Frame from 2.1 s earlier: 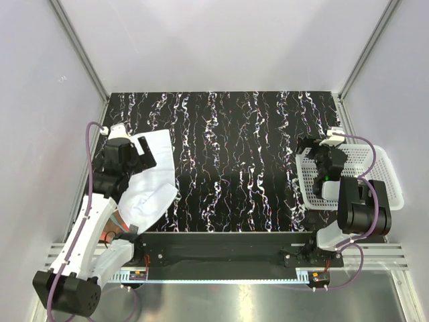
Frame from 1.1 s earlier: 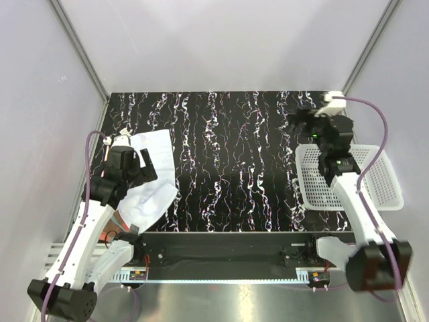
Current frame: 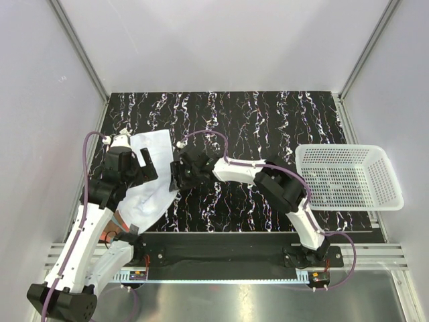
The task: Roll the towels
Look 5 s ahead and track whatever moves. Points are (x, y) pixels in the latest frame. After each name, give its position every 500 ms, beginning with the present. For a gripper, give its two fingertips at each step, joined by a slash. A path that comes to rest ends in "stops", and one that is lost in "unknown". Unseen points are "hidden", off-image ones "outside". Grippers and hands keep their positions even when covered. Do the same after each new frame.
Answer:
white towel: (147, 178) (147, 178) (158, 177) (192, 171) (202, 170) (202, 170) (203, 171) (207, 169) (215, 161) (219, 169) (223, 166)
robot's left gripper: (130, 176)/(154, 169) (131, 177)/(155, 170) (130, 177)/(154, 170) (137, 161)/(160, 154) (167, 131)/(187, 129) (187, 131)/(205, 130) (195, 132)/(199, 132) (191, 134)/(191, 134) (162, 135)/(162, 135) (156, 146)/(156, 146) (170, 146)/(170, 146)
robot's right gripper: (171, 190)/(182, 188) (172, 197)/(175, 197) (185, 189)/(186, 189) (247, 182)/(247, 182) (256, 190)/(256, 190) (253, 194)/(253, 194) (252, 195)/(252, 195) (254, 193)/(255, 193) (269, 170)/(270, 170) (287, 148)/(288, 148) (268, 147)/(268, 147)

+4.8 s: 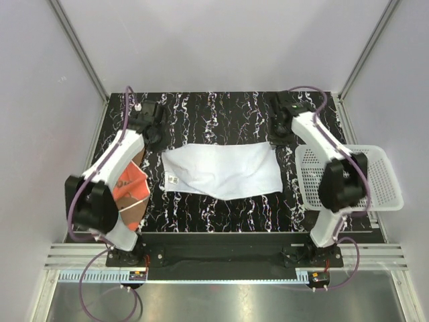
white towel: (223, 170) (224, 161) (224, 157) (224, 157) (224, 157) (224, 157) (221, 158) (213, 163) (209, 165) stops
robot's left gripper: (164, 149)/(164, 149) (168, 140)/(169, 140) (146, 148)/(166, 142) (157, 193)/(171, 186) (163, 190)/(173, 184) (168, 184)/(171, 182) (167, 184)/(167, 184) (158, 187)/(158, 187) (152, 185)/(152, 185) stops
robot's right gripper: (275, 148)/(275, 148) (267, 134)/(268, 134) (269, 139)/(291, 142) (271, 148)/(294, 155) (271, 167)/(292, 175) (269, 172)/(290, 180) (268, 176)/(289, 183) (264, 189)/(285, 197) (262, 188)/(275, 192) (263, 180)/(273, 183) (267, 178)/(269, 179)

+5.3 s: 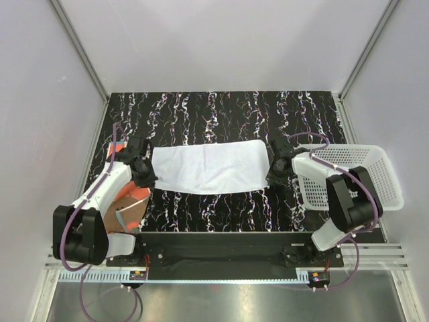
robot's left gripper: (153, 185)/(153, 185) (152, 186)/(152, 186) (151, 183)/(151, 183) (153, 164)/(153, 164) (154, 153)/(154, 153) (157, 152)/(157, 152) (150, 150)/(167, 146) (145, 150)/(166, 144) (147, 168)/(168, 163) (152, 167)/(173, 163) (152, 167)/(174, 163)
robot's right gripper: (270, 184)/(270, 184) (277, 190)/(277, 190) (276, 183)/(276, 183) (269, 169)/(269, 169) (269, 157)/(269, 157) (271, 158)/(271, 158) (266, 155)/(279, 160) (272, 144)/(290, 150) (271, 170)/(281, 174) (270, 174)/(278, 177) (272, 173)/(279, 176)

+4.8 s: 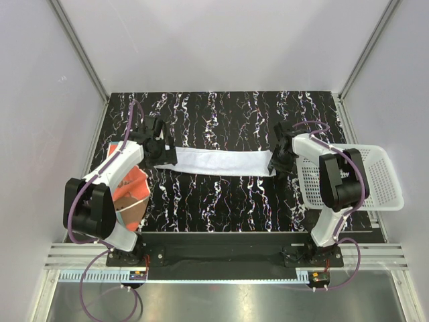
white towel: (214, 162) (214, 162) (223, 163) (230, 164) (232, 165) (232, 165) (230, 164) (226, 163) (217, 164) (214, 165) (213, 165)
robot's left gripper: (152, 167)/(174, 163) (152, 167)/(174, 163) (152, 165)/(174, 161) (172, 173)/(185, 174) (187, 164)/(189, 164) (183, 165)/(186, 165) (168, 152)/(187, 150) (160, 166)/(180, 165) (152, 163)/(172, 162) stops
robot's right gripper: (271, 174)/(280, 177) (274, 173)/(275, 173) (284, 159)/(284, 159) (292, 160)/(292, 160) (291, 165)/(291, 165) (292, 168)/(292, 168) (289, 147)/(289, 147) (245, 142)/(245, 142) (213, 145)/(213, 145) (201, 151)/(201, 151) (192, 162)/(192, 162)

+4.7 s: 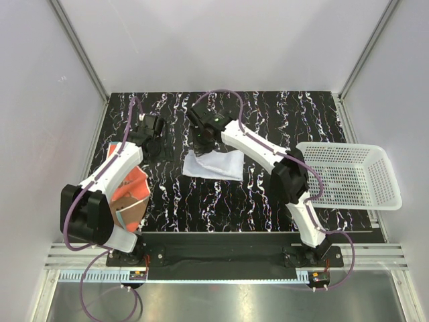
white towel: (214, 165) (213, 165) (213, 165) (212, 165) (210, 167) (212, 170) (214, 174) (219, 178) (221, 180) (220, 179) (217, 178)
robot's left gripper: (149, 163)/(169, 160) (150, 165)/(170, 161) (149, 165)/(169, 161) (160, 162)/(178, 160) (181, 155)/(197, 156) (186, 165)/(190, 166) (173, 168)/(180, 169) (164, 154)/(175, 154) (201, 171)/(201, 171) (196, 190)/(196, 190) (196, 188)/(196, 188)
robot's right gripper: (198, 155)/(198, 155) (186, 166)/(192, 165) (178, 167)/(198, 165) (224, 159)/(231, 161) (223, 177)/(227, 178) (226, 184)/(229, 185) (228, 186)/(231, 187) (227, 186)/(243, 190) (235, 186)/(235, 186) (239, 198)/(239, 198) (235, 197)/(235, 197)

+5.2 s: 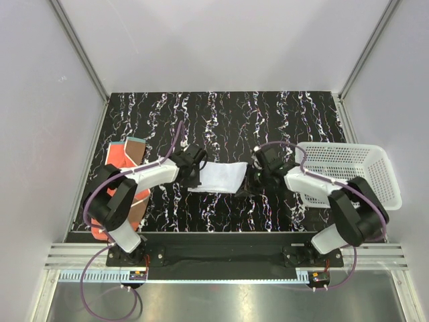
white towel: (217, 178) (213, 177) (211, 174) (214, 184) (216, 191) (216, 191) (215, 191) (215, 191) (215, 190) (211, 188) (210, 188)
robot's left gripper: (194, 186)/(194, 186) (187, 185)/(187, 185) (182, 174)/(182, 174) (181, 168)/(181, 168) (204, 170)/(205, 170) (235, 206)/(235, 206) (234, 219)/(235, 219) (237, 207)/(238, 208) (230, 216)/(230, 216) (220, 213)/(239, 218) (208, 193)/(229, 202)
robot's right gripper: (236, 194)/(236, 194) (239, 175)/(239, 175) (238, 179)/(238, 179) (240, 201)/(240, 201) (240, 186)/(241, 187) (249, 194)/(249, 194) (247, 194)/(247, 194) (249, 191)/(249, 191) (249, 191)/(249, 191) (245, 181)/(264, 185) (242, 196)/(257, 203)

